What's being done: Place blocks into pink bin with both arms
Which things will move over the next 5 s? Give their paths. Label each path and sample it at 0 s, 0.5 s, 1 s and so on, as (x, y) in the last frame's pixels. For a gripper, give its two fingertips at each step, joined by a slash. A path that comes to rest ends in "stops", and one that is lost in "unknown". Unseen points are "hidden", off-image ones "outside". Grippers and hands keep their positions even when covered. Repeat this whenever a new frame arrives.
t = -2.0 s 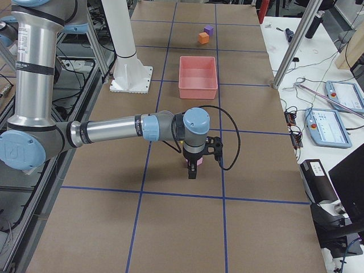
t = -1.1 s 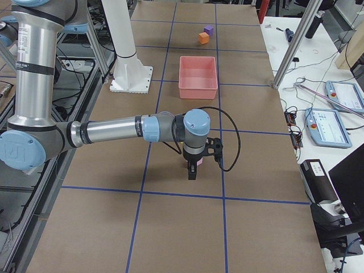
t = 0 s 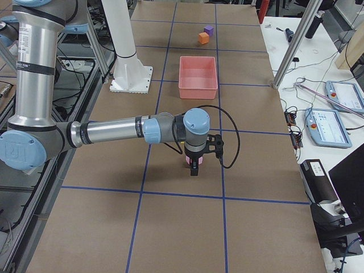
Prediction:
robot's right gripper: (193, 153)/(194, 172) (193, 153)/(193, 171) (193, 151)/(194, 170) (193, 150)/(193, 168) (198, 145)/(193, 162) (201, 143)/(192, 156) (200, 144)/(189, 155) (200, 149)/(188, 159) (203, 150)/(190, 160) (202, 151)/(189, 161) (200, 152)/(188, 161)

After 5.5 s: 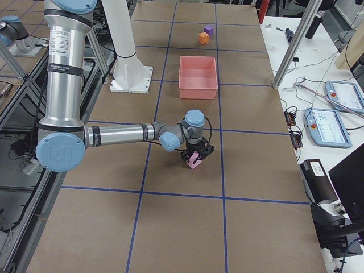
pink block: (194, 160) (204, 135) (210, 91) (205, 84) (199, 84) (192, 84) stops
robot's left gripper: outside outside outside outside outside (202, 5)/(204, 9) (202, 20)/(205, 25) (201, 28)/(205, 34) (201, 32)/(206, 38) (202, 35)/(205, 38) (204, 34)/(207, 37)
robot's right gripper: (198, 153)/(188, 161) (206, 129)/(198, 136) (214, 83)/(207, 89) (205, 66)/(200, 71) (200, 71)/(195, 76) (201, 69)/(193, 77) (208, 68)/(199, 77) (213, 74)/(204, 84) (213, 77)/(204, 87) (213, 80)/(204, 90) (210, 97)/(202, 108)

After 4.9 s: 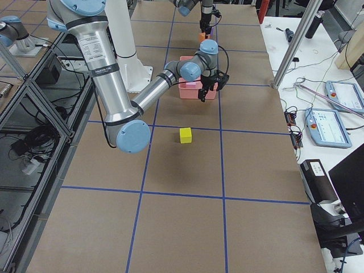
yellow block: (185, 135) (185, 135) (185, 135) (185, 135) (185, 135) (185, 135) (185, 135) (185, 135) (189, 126) (197, 107) (205, 87)
orange block: (204, 38) (206, 40) (202, 49) (198, 59) (194, 69) (192, 75) (192, 75) (192, 75) (192, 75) hidden hidden
robot's left gripper: (203, 35)/(206, 38) (204, 37)/(208, 40) (197, 51)/(201, 54) (193, 62)/(197, 66) (192, 63)/(196, 68) (193, 61)/(199, 67) (194, 60)/(200, 67) (196, 57)/(203, 63) (201, 49)/(207, 55) (199, 37)/(202, 43) (200, 28)/(200, 34)
robot's right gripper: (211, 91)/(203, 102) (205, 112)/(200, 124) (198, 120)/(195, 134) (194, 123)/(193, 137) (189, 123)/(188, 136) (186, 125)/(187, 138) (185, 128)/(186, 140) (184, 128)/(186, 141) (184, 130)/(186, 139) (189, 117)/(190, 126) (204, 81)/(204, 89)

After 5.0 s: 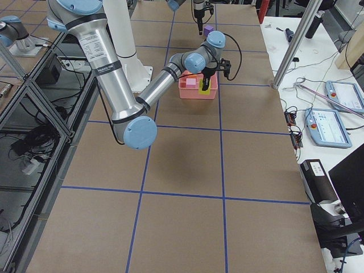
yellow block: (205, 87) (205, 71) (205, 73) (205, 77) (206, 81) stops
purple block: (209, 30) hidden hidden hidden hidden hidden hidden hidden hidden hidden (216, 37)
robot's left gripper: (199, 28)/(200, 34) (202, 21)/(202, 27) (204, 18)/(205, 25) (205, 19)/(205, 25) (206, 18)/(209, 25) (208, 22)/(213, 28) (207, 23)/(213, 28) (208, 24)/(214, 29) (209, 27)/(213, 30) (214, 30)/(219, 32) (215, 38)/(220, 40)
robot's right gripper: (204, 82)/(204, 90) (205, 66)/(203, 72) (206, 70)/(204, 76) (206, 73)/(204, 79) (206, 69)/(203, 79) (206, 69)/(203, 80) (206, 67)/(203, 78) (206, 67)/(203, 78) (207, 67)/(204, 79) (213, 72)/(209, 84) (217, 88)/(214, 101)

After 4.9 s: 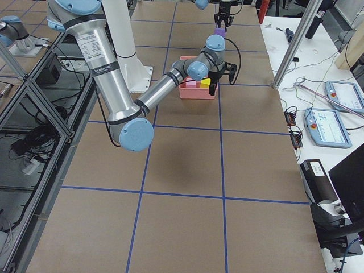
purple block: (220, 32) (209, 48) (200, 62) (202, 71) stops
robot's left gripper: (218, 32)/(223, 33) (203, 53)/(209, 55) (199, 58)/(204, 61) (199, 53)/(208, 58) (196, 33)/(202, 38) (199, 11)/(199, 17) outside/(202, 2) outside/(203, 1) outside/(204, 1) outside outside
robot's right gripper: (216, 83)/(213, 95) (217, 97)/(214, 110) (217, 99)/(214, 112) (217, 100)/(213, 113) (214, 112)/(210, 126) (206, 140)/(204, 157) (203, 166)/(203, 184) (208, 167)/(210, 186) (206, 166)/(209, 185) stops

